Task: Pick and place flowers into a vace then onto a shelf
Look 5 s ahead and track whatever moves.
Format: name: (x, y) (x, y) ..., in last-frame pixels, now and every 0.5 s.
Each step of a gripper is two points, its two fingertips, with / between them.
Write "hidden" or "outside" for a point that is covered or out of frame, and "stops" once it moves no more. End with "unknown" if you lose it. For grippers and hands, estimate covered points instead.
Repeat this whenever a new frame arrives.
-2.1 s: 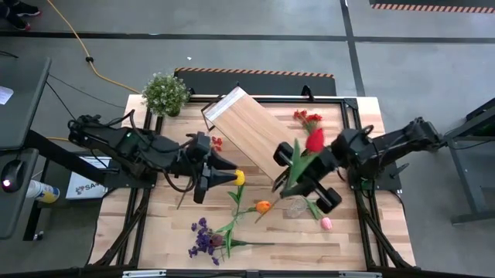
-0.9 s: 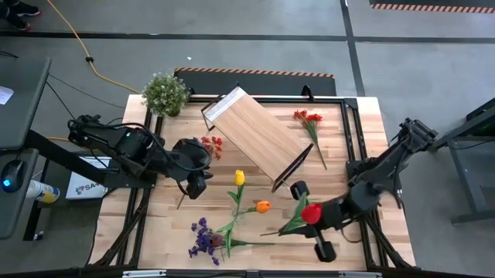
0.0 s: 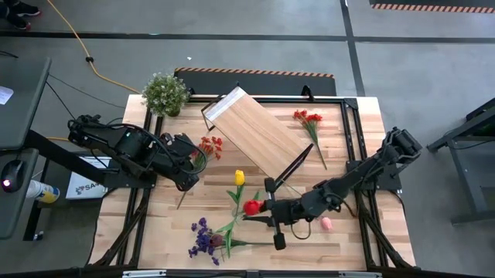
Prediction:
red tulip: (251, 208) (244, 205) (244, 207) (243, 209) (235, 217) (231, 213) (227, 211) (224, 211) (221, 221) (220, 228) (224, 226)
yellow tulip: (237, 196) (213, 196) (214, 192) stops
orange tulip: (254, 209) (247, 206) (242, 198) (237, 194) (237, 194) (237, 194) (235, 194) (234, 195) (234, 196) (234, 196) (234, 200)
dark purple tulip: (223, 236) (220, 232) (215, 231) (212, 231) stops
robot's right gripper: (243, 217)/(243, 217) (239, 213)/(239, 213) (239, 215)/(239, 215) (237, 215)/(237, 215) (229, 222)/(229, 222) (226, 215)/(226, 215) (224, 210)/(224, 210) (222, 213)/(222, 213) (222, 215)/(222, 213) (222, 218)/(222, 209) (225, 226)/(224, 214)

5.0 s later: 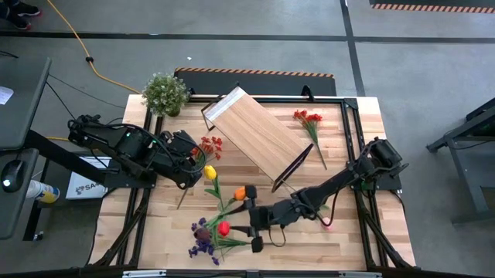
red tulip: (224, 226) (234, 221) stops
robot's left gripper: (192, 154)/(199, 162) (193, 154)/(199, 162) (193, 154)/(199, 162) (193, 154)/(199, 162) (193, 154)/(199, 162) (193, 157)/(200, 164) (195, 162)/(202, 169) (197, 162)/(203, 169) stops
robot's right gripper: (225, 226)/(224, 214) (230, 226)/(229, 214) (231, 225)/(230, 212) (245, 228)/(244, 214) (287, 204)/(291, 193) (304, 193)/(311, 183) (309, 166)/(317, 156) (330, 149)/(332, 139) (337, 177)/(338, 169) (331, 193)/(332, 186) (318, 209)/(319, 203)

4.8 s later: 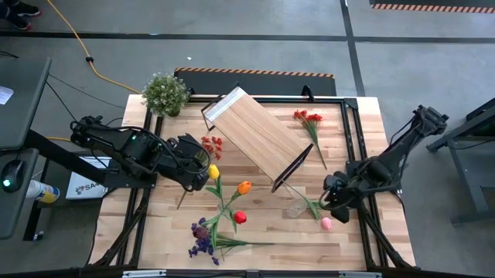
pink tulip: (313, 208) (313, 208) (313, 208) (313, 208) (313, 208) (313, 207) (313, 206) (315, 204) (319, 201) (323, 198) (323, 198)
robot's left gripper: (199, 161)/(206, 167) (195, 159)/(202, 166) (192, 155)/(199, 162) stops
robot's right gripper: (323, 207)/(324, 201) (315, 207)/(317, 202) (313, 210)/(315, 204) (310, 206)/(313, 201) (309, 204)/(313, 199) (308, 205)/(311, 200) (310, 202)/(313, 200) (314, 199)/(314, 198) (321, 195)/(321, 195) (324, 193)/(324, 193) (322, 195)/(326, 191)

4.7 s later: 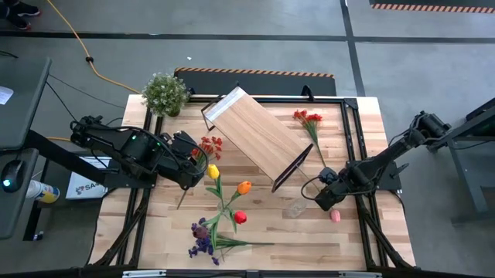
pink tulip: (323, 198) (323, 197) (323, 197) (324, 196) (326, 195) (329, 195) (338, 192) (350, 186) (358, 193) (358, 196) (343, 189)
robot's right gripper: (323, 194)/(325, 192) (320, 195)/(324, 190) (318, 191)/(322, 186) (317, 190)/(322, 185) (320, 189)/(321, 188) (324, 190)/(324, 189) (329, 188)/(330, 187) (346, 179)/(346, 179) (353, 188)/(353, 188) (357, 196)/(357, 195) (338, 189)/(338, 189)

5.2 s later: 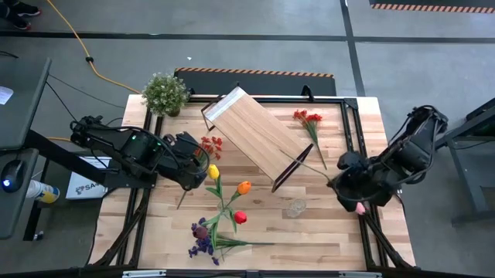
pink tulip: (334, 185) (313, 159) (298, 138) (290, 129) (277, 134) (265, 139) (261, 141) (258, 142) stops
robot's left gripper: (196, 156)/(203, 163) (200, 154)/(207, 161) (206, 129)/(211, 135) (214, 130)/(217, 135) (216, 142)/(218, 145) (214, 145)/(217, 148) (216, 148)/(219, 150) (229, 162)/(232, 163) (236, 167)/(240, 169) (250, 168)/(254, 169) (242, 159)/(246, 160)
robot's right gripper: (328, 183)/(328, 183) (305, 161)/(305, 161) (299, 132)/(299, 132) (290, 123)/(290, 123) (272, 132)/(272, 131) (260, 139)/(260, 139) (257, 140)/(257, 140) (255, 143)/(255, 143) stops

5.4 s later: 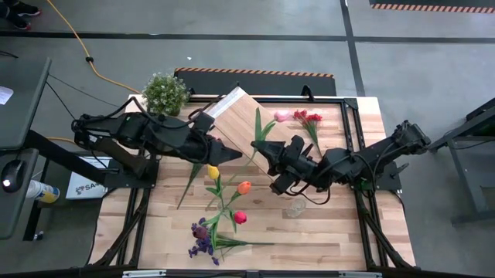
pink tulip: (257, 144) (257, 144) (258, 141) (258, 141) (258, 140) (258, 138) (257, 135) (256, 128) (252, 132) (253, 141) (259, 148)
robot's left gripper: (238, 153)/(243, 154) (238, 150)/(242, 151) (243, 155)/(247, 157) (249, 163)/(253, 165) (253, 163)/(254, 163) (253, 162)/(253, 163) (252, 154)/(253, 155) (253, 150)/(254, 152) (241, 161)/(241, 162) (243, 175)/(244, 178) (244, 175)/(244, 177)
robot's right gripper: (253, 142)/(253, 142) (253, 142)/(253, 142) (253, 140)/(253, 140) (253, 138)/(253, 138) (253, 137)/(254, 137) (254, 145)/(254, 144) (264, 151)/(266, 147) (273, 143)/(276, 138) (275, 142)/(280, 133) (267, 160)/(265, 151) (262, 168)/(258, 159)

